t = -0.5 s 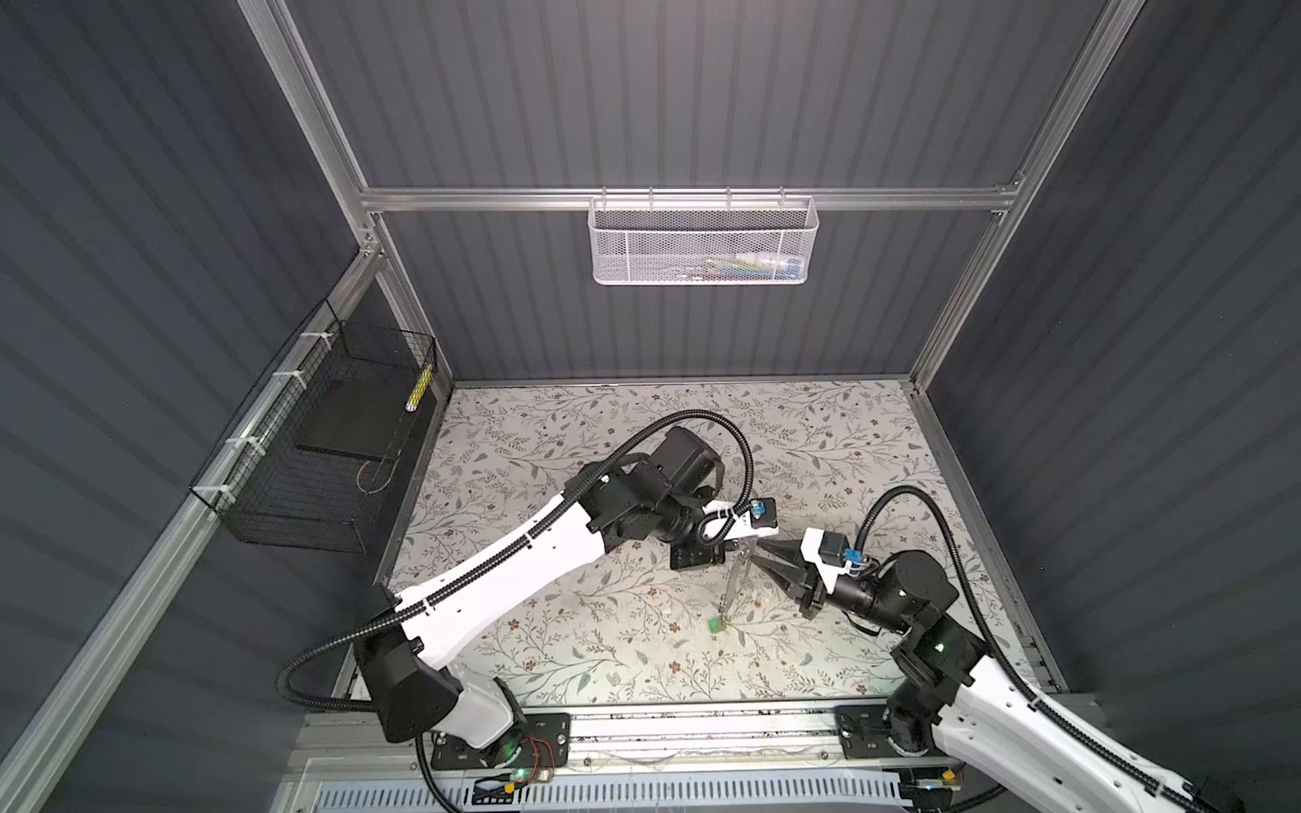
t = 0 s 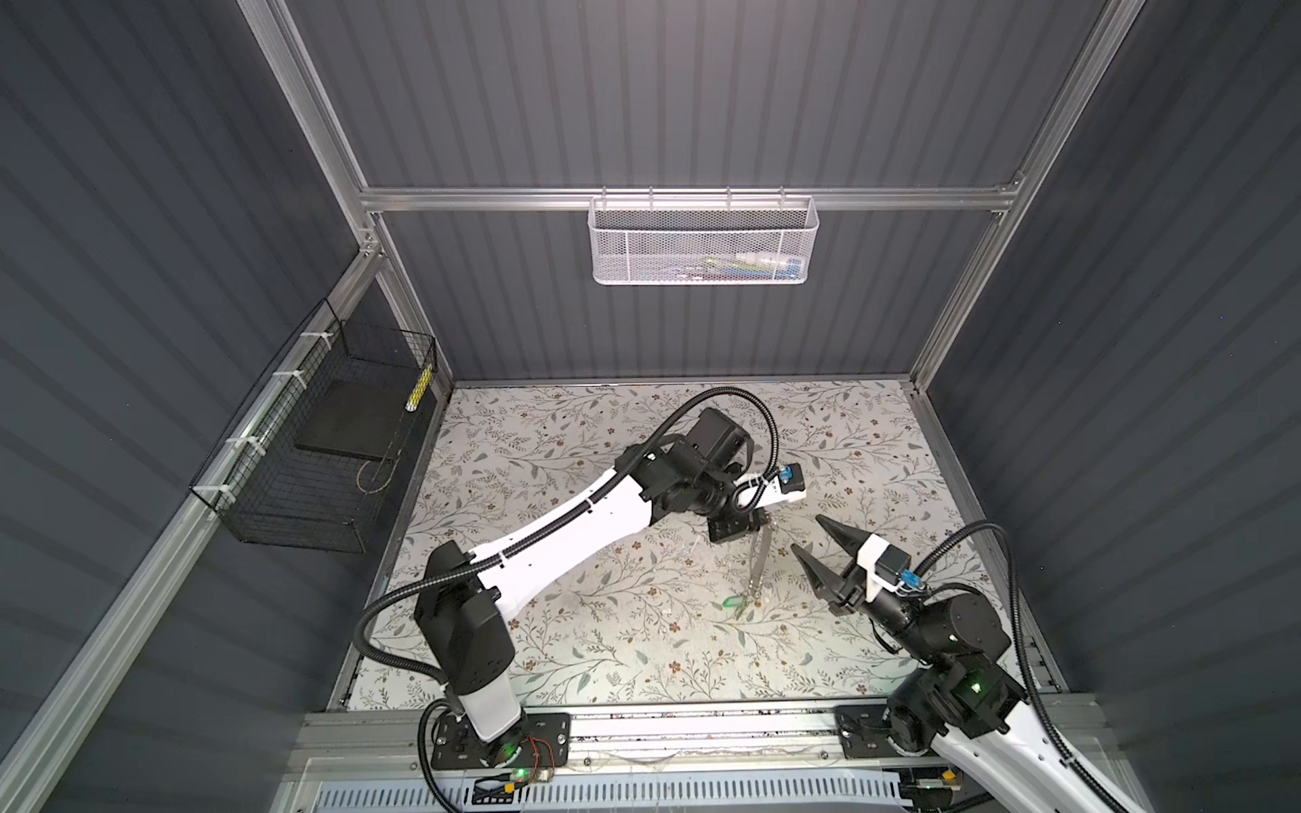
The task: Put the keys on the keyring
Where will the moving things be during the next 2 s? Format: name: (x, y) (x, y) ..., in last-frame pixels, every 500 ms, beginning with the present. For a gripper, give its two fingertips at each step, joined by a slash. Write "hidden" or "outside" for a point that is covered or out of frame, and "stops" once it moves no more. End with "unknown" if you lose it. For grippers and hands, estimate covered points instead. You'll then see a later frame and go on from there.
grey metal keyring plate: (756, 559) (728, 551) (704, 556) (693, 555) (693, 555)
key with green tag: (732, 604) (760, 567) (754, 562) stops
robot's left gripper: (764, 518)/(764, 519) (686, 558)/(687, 559) (650, 577)/(650, 577) (608, 535)/(632, 578) (525, 496)/(571, 508)
robot's right gripper: (793, 543)/(816, 516) (784, 540)/(808, 517) (783, 542)/(810, 519) (789, 531)/(826, 511) (841, 500)/(890, 500)

